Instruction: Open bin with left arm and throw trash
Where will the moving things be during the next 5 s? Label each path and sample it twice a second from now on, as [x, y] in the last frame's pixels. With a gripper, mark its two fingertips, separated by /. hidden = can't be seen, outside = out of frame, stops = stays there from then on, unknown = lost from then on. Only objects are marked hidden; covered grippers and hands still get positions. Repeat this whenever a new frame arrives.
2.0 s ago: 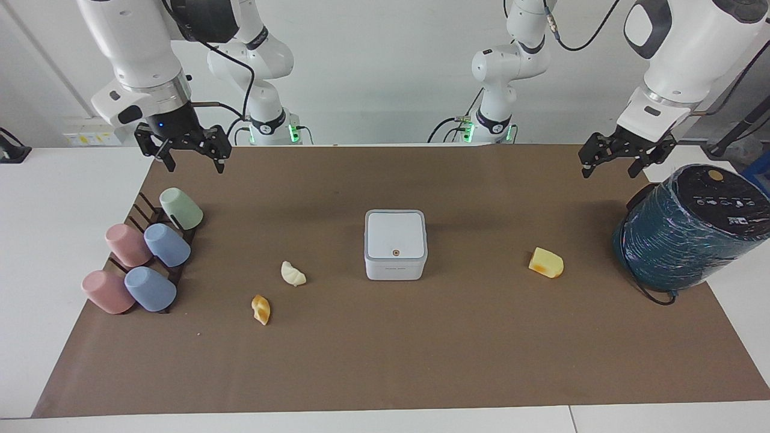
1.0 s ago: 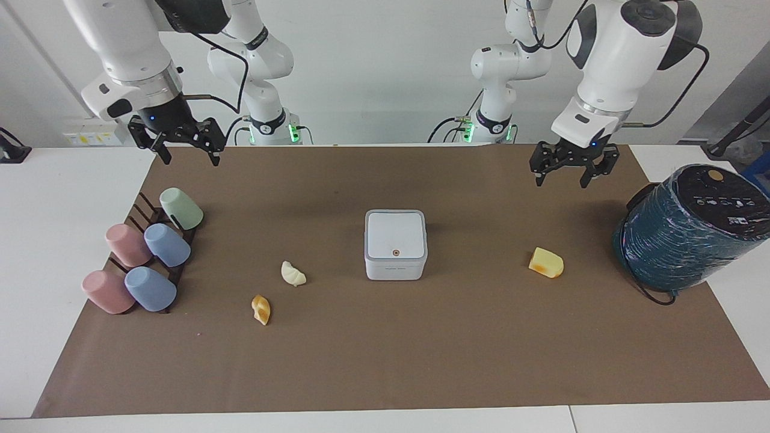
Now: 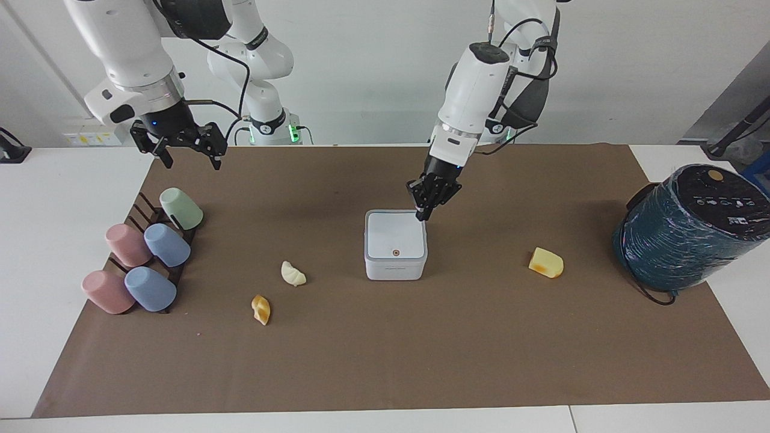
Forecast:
cream-white food scrap: [292, 274] [292, 274] [292, 274] [292, 274] [294, 272] [305, 262] [345, 241] [389, 233] [382, 243] stops
robot's left gripper: [420, 220]/[424, 220] [406, 239]/[410, 238] [390, 248]/[394, 247] [387, 249]/[393, 248] [461, 239]/[466, 237] [507, 249]/[516, 247] [521, 247]/[551, 243] [532, 249]/[564, 246] [533, 263]/[565, 262] [531, 269]/[562, 268] [533, 270]/[557, 270]
robot's right gripper: [171, 165]/[216, 167] [192, 193]/[234, 192] [244, 253]/[283, 249] [266, 280]/[300, 272] [286, 283]/[302, 278] [301, 265]/[305, 264] [348, 245]/[351, 244] [389, 235]/[392, 235] [381, 237]/[408, 234] [354, 243]/[387, 240] [268, 285]/[305, 275]

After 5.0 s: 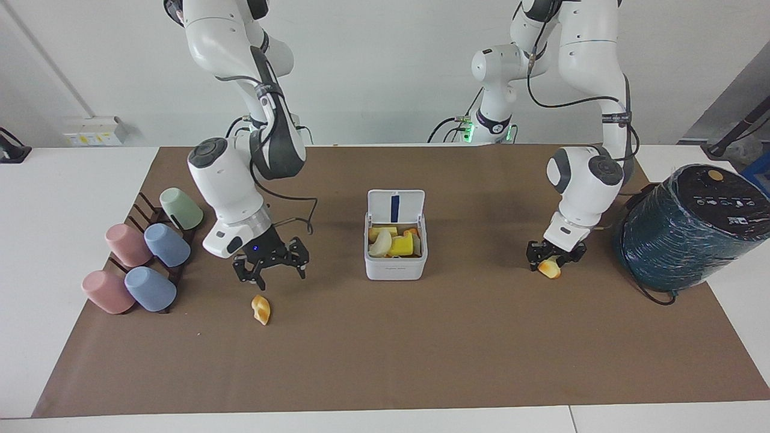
orange food scrap: [261, 309] [262, 309] [265, 307] [289, 293] [363, 254] [391, 235] [389, 234] [394, 242] [396, 248] stops
yellow food chunk: [549, 266] [553, 266] [560, 262] [566, 247] [560, 225] [535, 217] [510, 221] [501, 224] [498, 228] [457, 235] [416, 240]
robot's left gripper: [535, 271]/[556, 270] [546, 272]/[550, 272] [555, 268]/[559, 268] [566, 246]/[571, 246] [559, 223]/[564, 223] [526, 216]/[531, 216] [500, 225]/[505, 224] [493, 227]/[498, 226] [492, 230]/[497, 229] [449, 237]/[454, 236] [409, 242]/[414, 242]
robot's right gripper: [264, 288]/[301, 277] [250, 315]/[285, 300] [260, 316]/[274, 310] [276, 300]/[279, 299] [363, 256]/[365, 256] [397, 235]/[409, 233] [383, 234]/[416, 231] [383, 235]/[416, 231] [377, 232]/[412, 226] [278, 241]/[319, 242] [225, 194]/[268, 199]

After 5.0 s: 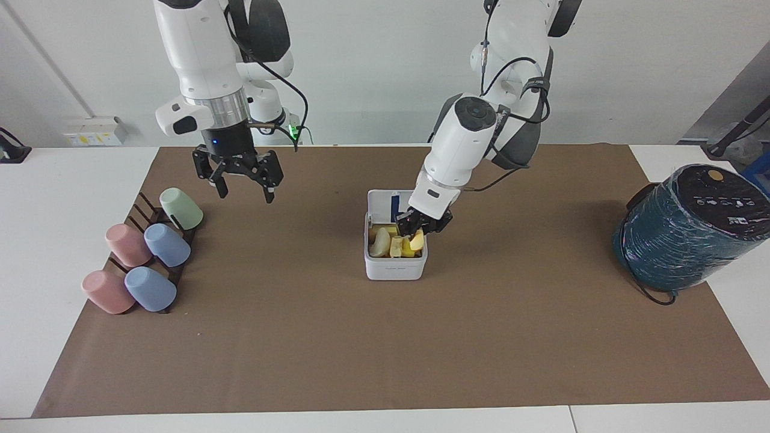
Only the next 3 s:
robot's left gripper: [411, 242]/[416, 242] [398, 246]/[405, 245] [389, 241]/[420, 236] [426, 233]/[460, 223] [523, 234]/[559, 227] [570, 194]/[609, 190] [574, 182]/[615, 178]
robot's right gripper: [227, 197]/[270, 201] [173, 164]/[219, 169] [140, 160]/[183, 166] [143, 161]/[186, 166] [149, 161]/[192, 165] stops

